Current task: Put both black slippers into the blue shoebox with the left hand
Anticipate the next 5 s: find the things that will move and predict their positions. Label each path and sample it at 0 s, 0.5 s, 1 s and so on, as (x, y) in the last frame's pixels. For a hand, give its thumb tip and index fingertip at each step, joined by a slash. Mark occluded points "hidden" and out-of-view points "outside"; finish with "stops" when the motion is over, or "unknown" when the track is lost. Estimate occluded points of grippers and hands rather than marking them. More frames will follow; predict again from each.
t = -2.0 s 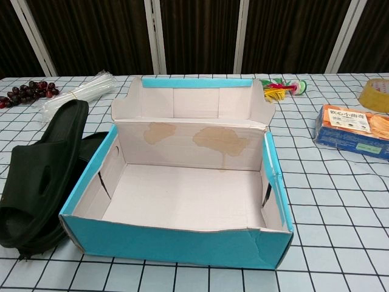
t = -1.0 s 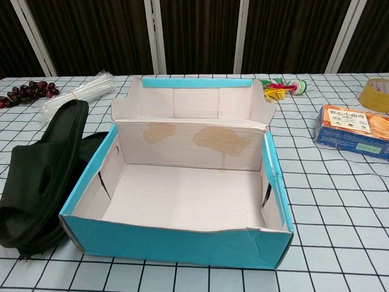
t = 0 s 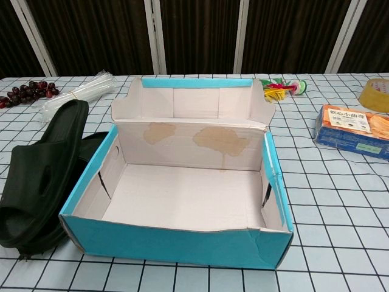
black slipper: (41, 175) (41, 175) (41, 175) (41, 175) (41, 175) (41, 175) (39, 174) (36, 173) (27, 162) (9, 101) (29, 35)
left robot hand: outside (0, 220)/(10, 129) (1, 218)/(13, 127) (5, 217)/(17, 131) (12, 215)/(27, 132) (16, 212)/(32, 129) (15, 210)/(34, 127) (4, 208)/(29, 144) (0, 194)/(16, 137) (0, 176)/(3, 125) outside

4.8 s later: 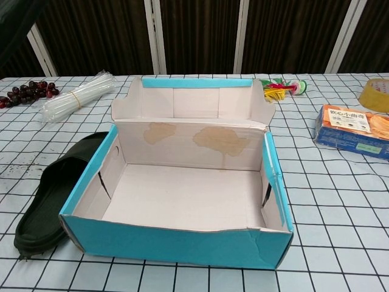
black slipper: (0, 33) (72, 38) (143, 55) (187, 87) (186, 107) (184, 123) (185, 125) (187, 128) (188, 138) (184, 142) (182, 146)
blue shoebox: (181, 178) (181, 178) (181, 178) (181, 178) (182, 178) (187, 178) (189, 179) (189, 178) (190, 177) (186, 176) (183, 172)
left robot hand: outside outside (94, 27)/(180, 32) (143, 59)/(235, 77) (141, 87)/(233, 105) (142, 110)/(232, 120) (145, 113)/(230, 124) (145, 115)/(230, 127) (144, 126)/(231, 134) (141, 134)/(221, 144) (140, 143)/(215, 151)

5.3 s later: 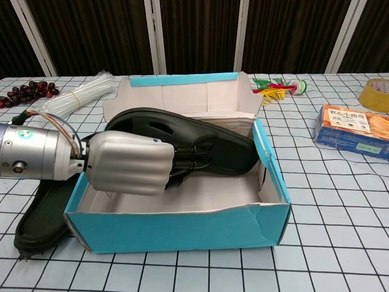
black slipper: (179, 146) (182, 149) (189, 148) (193, 147) stops
blue shoebox: (179, 167) (183, 167) (193, 167) (201, 169) stops
left robot hand: (140, 143)/(211, 146) (143, 147)/(216, 147) (148, 143)/(221, 140) (152, 140)/(225, 135) (154, 138)/(228, 131) (155, 128)/(231, 113) (126, 96)/(200, 55) (50, 124)/(94, 75) (38, 147)/(66, 109) (58, 158)/(84, 125) (73, 166)/(98, 135)

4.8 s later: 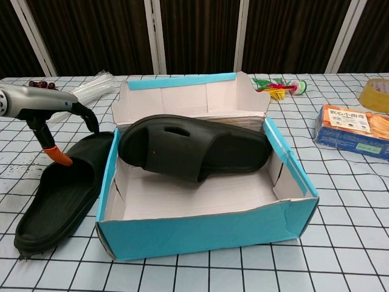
black slipper: (66, 192) (66, 192) (66, 192) (65, 192) (64, 192) (60, 192) (45, 177) (20, 131) (31, 55) (149, 27) (202, 56)
left robot hand: (72, 163)/(97, 133) (76, 170)/(100, 137) (77, 167)/(95, 136) (76, 171)/(94, 138) (76, 170)/(92, 140) (73, 166)/(89, 138) (58, 149)/(74, 122) (29, 103)/(44, 74) (39, 25)/(68, 10) (146, 3)/(222, 0) (202, 33)/(325, 12)

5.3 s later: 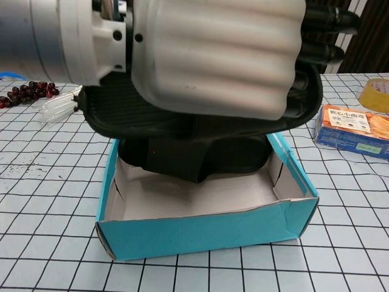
black slipper: (201, 91) (202, 131) (202, 146) (204, 158) (206, 163) (202, 169) (198, 177) (194, 185) (194, 186) (195, 180) (197, 182)
blue shoebox: (201, 169) (201, 169) (201, 169) (201, 169) (200, 169) (199, 169) (197, 171) (194, 175) (195, 178) (199, 175) (201, 174)
left robot hand: (210, 67)/(359, 24) (210, 109)/(343, 80) (210, 127)/(336, 108) (211, 141)/(336, 127) (212, 148)/(334, 135) (209, 155)/(324, 144) (206, 163)/(316, 160) (204, 173)/(314, 181) (202, 175)/(306, 184) (204, 169)/(304, 176) (205, 172)/(304, 180)

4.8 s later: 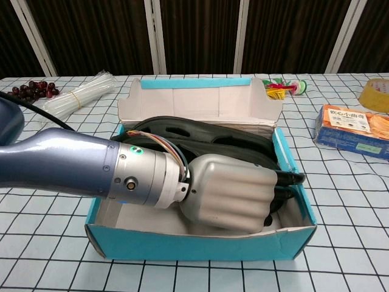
black slipper: (199, 151) (199, 150) (192, 154) (196, 153) (196, 153) (197, 161) (196, 175) (197, 181) (198, 185) stops
black slipper: (197, 181) (197, 184) (190, 192) (198, 183) (201, 181) (204, 183) (206, 193) (209, 219) (211, 240) stops
blue shoebox: (201, 175) (201, 174) (198, 178) (199, 176) (200, 175) (202, 179) (202, 193) (205, 210) (206, 219) stops
left robot hand: (205, 170)/(305, 178) (205, 175)/(303, 182) (198, 182)/(295, 190) (205, 173)/(300, 173) (208, 172)/(308, 144) (208, 165)/(301, 92) (199, 159)/(291, 71) (185, 171)/(282, 83) (166, 173)/(245, 108) (159, 175)/(215, 146) outside

